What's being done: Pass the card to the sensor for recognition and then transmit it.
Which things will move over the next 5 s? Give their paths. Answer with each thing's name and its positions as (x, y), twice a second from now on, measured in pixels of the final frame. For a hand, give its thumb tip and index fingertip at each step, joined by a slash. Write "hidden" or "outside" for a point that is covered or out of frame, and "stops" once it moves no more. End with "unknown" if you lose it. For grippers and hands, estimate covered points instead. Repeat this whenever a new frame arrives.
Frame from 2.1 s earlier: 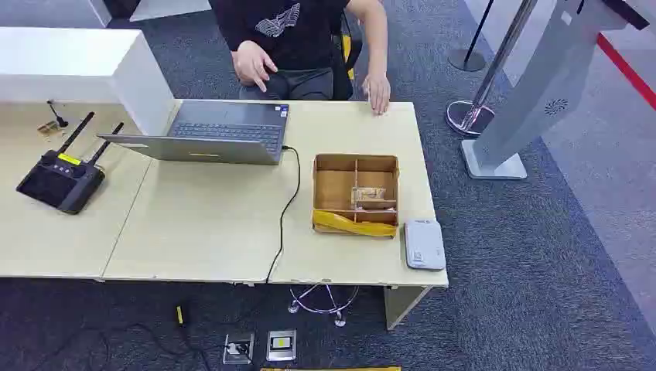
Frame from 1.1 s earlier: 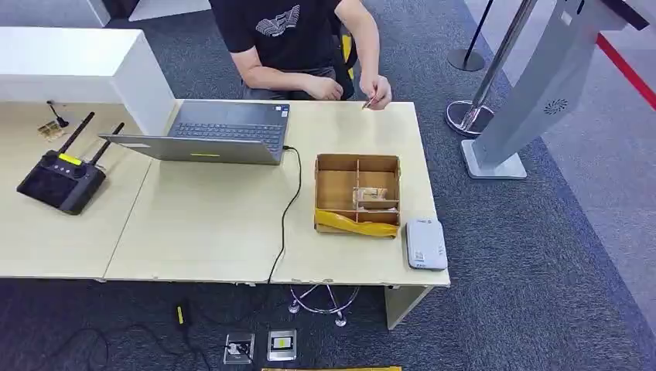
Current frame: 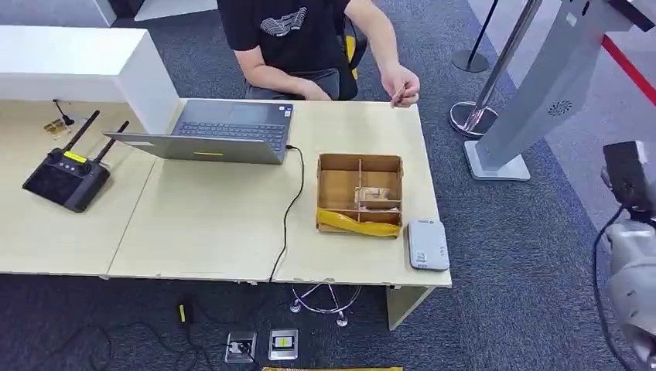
tan printed card: (398, 96) (400, 110) (398, 112) (390, 114) (374, 138) (374, 140) (382, 153) (406, 170) (440, 192) (461, 207) (457, 217)
human hand on the right: (396, 98)/(403, 96) (398, 107)/(404, 109) (397, 108)/(403, 112) (390, 110)/(397, 114) (376, 131)/(382, 135) (376, 129)/(383, 133) (383, 114)/(390, 118) (365, 142)/(375, 146) stops
five-fingered robot hand: outside (554, 117)/(571, 73) (494, 117)/(505, 73) (408, 122)/(410, 76) (377, 141)/(383, 98) (376, 143)/(378, 126) (385, 148)/(382, 141) (407, 169)/(402, 163) (442, 193)/(439, 187) (465, 205)/(467, 198) (460, 215)/(463, 207)

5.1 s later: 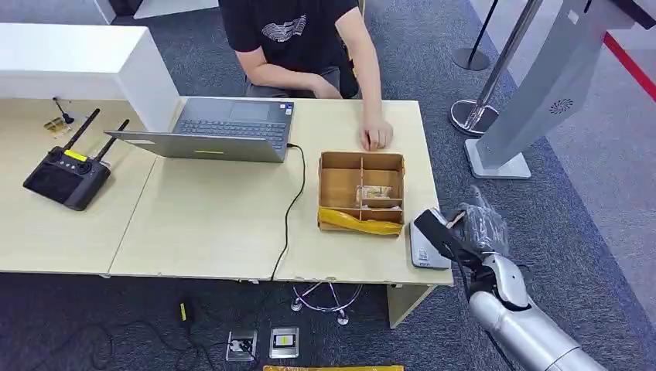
tan printed card: (455, 219) (454, 224) (452, 221) (447, 187) (443, 153) (429, 134) (402, 126) (359, 121) hidden hidden hidden
human hand on the right: (364, 142)/(372, 148) (363, 142)/(371, 148) (365, 141)/(375, 146) (378, 135)/(394, 140) (391, 129)/(414, 134) (398, 124)/(416, 128) (390, 120)/(398, 123) (345, 114)/(352, 119) (338, 115)/(345, 127) (330, 116)/(338, 134) (331, 116)/(339, 126)
five-fingered robot hand: (458, 217)/(461, 209) (457, 223)/(457, 215) (455, 221)/(452, 214) (450, 187)/(445, 181) (446, 153)/(438, 148) (439, 142)/(435, 131) (434, 150)/(437, 126) (439, 174)/(447, 134) (428, 191)/(435, 152) (418, 209)/(422, 171) (391, 207)/(397, 171)

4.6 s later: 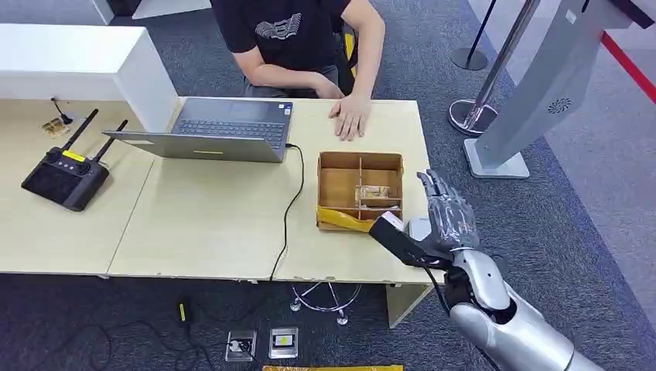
tan printed card: (376, 192) (376, 192) (376, 192) (376, 192) (376, 192) (376, 192) (376, 193) (370, 186) (362, 172) (356, 163) (352, 149)
human hand on the right: (329, 116)/(336, 135) (332, 116)/(339, 124) (333, 115)/(339, 124) (335, 115)/(339, 123) (335, 115)/(339, 123) (335, 115)/(338, 123) (335, 115)/(338, 123) (335, 115)/(338, 123) (334, 115)/(338, 123) (336, 109)/(340, 117) (337, 115)/(344, 129)
five-fingered robot hand: (416, 212)/(419, 174) (384, 206)/(392, 170) (380, 206)/(389, 171) (376, 206)/(386, 172) (372, 206)/(382, 174) (369, 205)/(376, 187) (371, 203)/(376, 194) (369, 193)/(371, 184) (363, 177)/(362, 168) (358, 166)/(354, 158) (355, 153)/(349, 147)

